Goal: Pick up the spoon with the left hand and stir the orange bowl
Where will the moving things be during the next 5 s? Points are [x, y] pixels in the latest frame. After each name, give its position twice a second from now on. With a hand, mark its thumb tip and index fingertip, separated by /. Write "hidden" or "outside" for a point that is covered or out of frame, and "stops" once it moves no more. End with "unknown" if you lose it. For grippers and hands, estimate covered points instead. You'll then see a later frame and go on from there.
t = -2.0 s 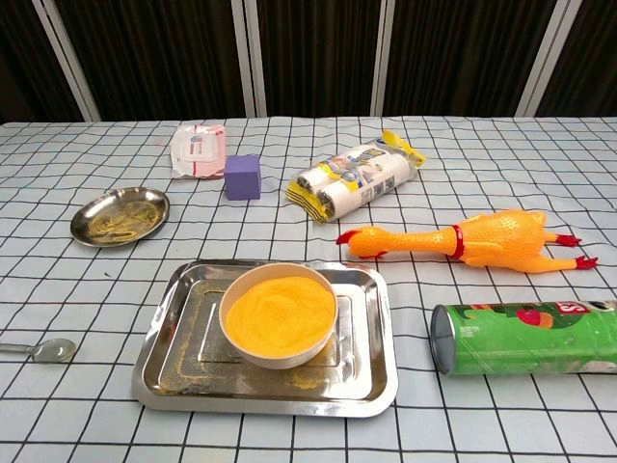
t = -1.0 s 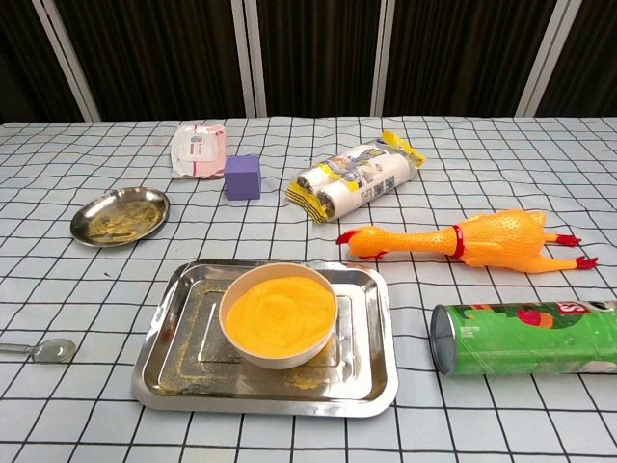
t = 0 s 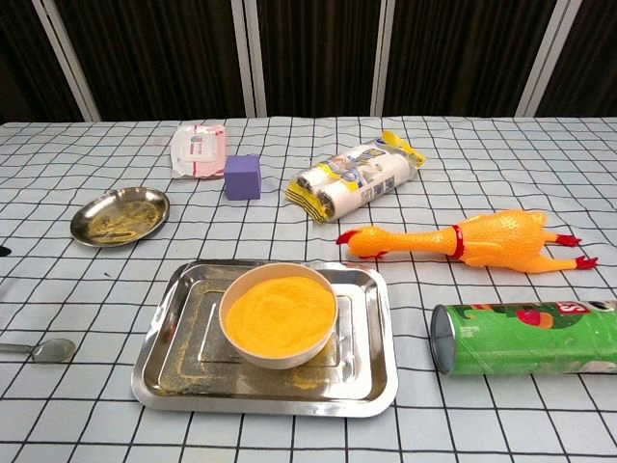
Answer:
clear plastic spoon: [35, 350] [35, 350] [34, 351] [37, 341] [59, 313] [121, 291] [171, 287] [208, 275] [255, 290] [264, 293] [265, 293]
left robot hand: outside [1, 357]/[7, 337] [5, 356]/[14, 341] [13, 344]/[20, 331] [39, 317]/[46, 303] [103, 295]/[110, 282] [153, 292]/[159, 280] [187, 280]/[194, 263] [226, 303]/[243, 263] [216, 301]/[247, 227] [197, 284]/[229, 229]

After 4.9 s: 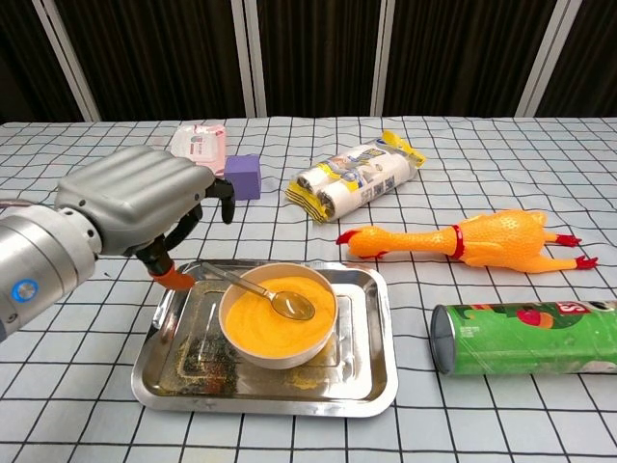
clear plastic spoon: [264, 293] [271, 292] [274, 292] [275, 292] [275, 292] [275, 292] [276, 291] [273, 285] [269, 270] [255, 269] [260, 292]
left robot hand: [192, 283]/[228, 222] [220, 287]/[237, 257] [229, 286]/[244, 261] [229, 285]/[247, 256] [228, 281]/[244, 257] [234, 281]/[245, 261] [237, 275]/[242, 264] [234, 269]/[237, 263] [231, 252]/[235, 247] [217, 244]/[222, 241] [224, 261]/[228, 258]

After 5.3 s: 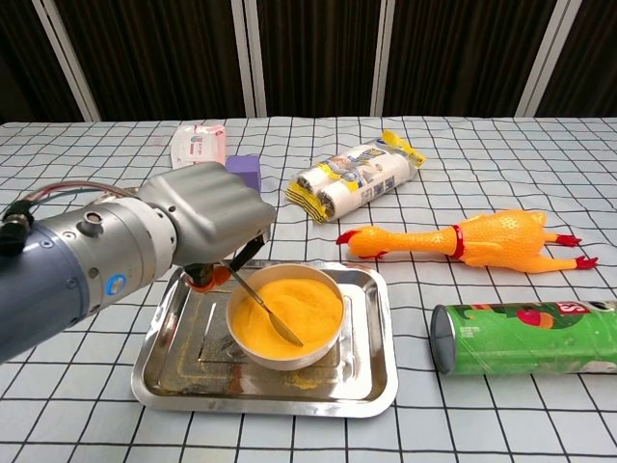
clear plastic spoon: [263, 306] [273, 289] [280, 284] [257, 307] [267, 306] [271, 285] [268, 267] [274, 263] [286, 261] [288, 275] [263, 281]
left robot hand: [228, 272]/[232, 268] [237, 255]/[242, 252] [240, 256]/[245, 252] [215, 280]/[221, 274] [223, 281]/[228, 276] [227, 264]/[232, 259] [228, 243]/[235, 239] [241, 230]/[251, 227] [256, 229]/[266, 225] [256, 245]/[265, 243] [232, 249]/[241, 246]

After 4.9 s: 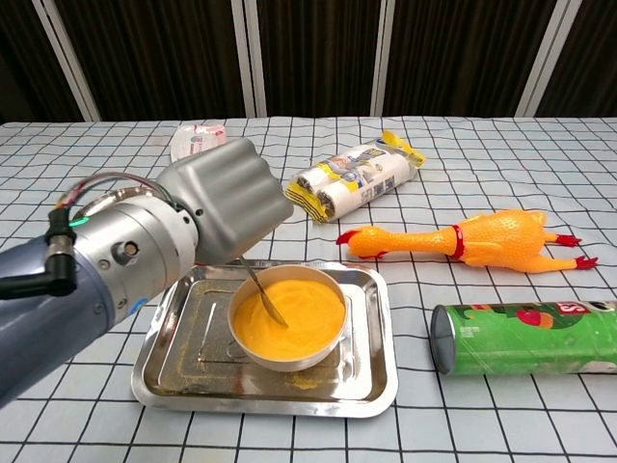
clear plastic spoon: [259, 287] [276, 258] [285, 273] [274, 285] [260, 282] [259, 296] [264, 304] [268, 293] [270, 277] [267, 269] [247, 264]
left robot hand: [229, 255]/[238, 252] [244, 228]/[254, 224] [254, 243]/[264, 240] [242, 257]/[252, 254] [229, 249]/[238, 245] [223, 261]/[233, 258] [228, 269]/[238, 266] [234, 261]/[243, 257] [235, 247]/[244, 243] [230, 240]/[240, 236] [207, 234]/[215, 229]

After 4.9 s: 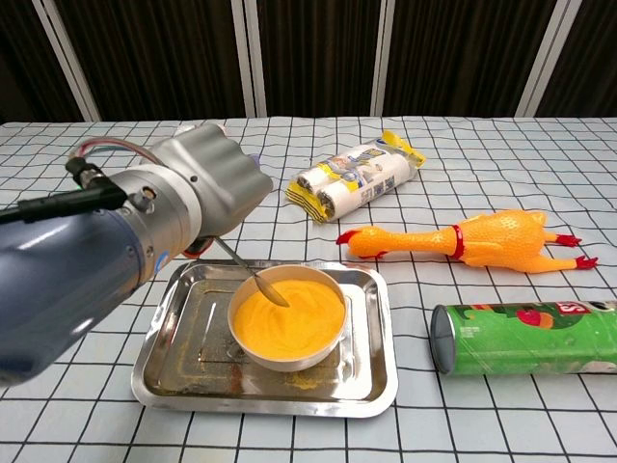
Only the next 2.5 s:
clear plastic spoon: [250, 271] [234, 237] [179, 183] [115, 182] [99, 200] [100, 207]
left robot hand: [210, 240]/[219, 235] [193, 207]/[200, 203] [141, 163]/[147, 158] [83, 171]/[87, 165] [65, 191]/[70, 186] [58, 210]/[75, 179]

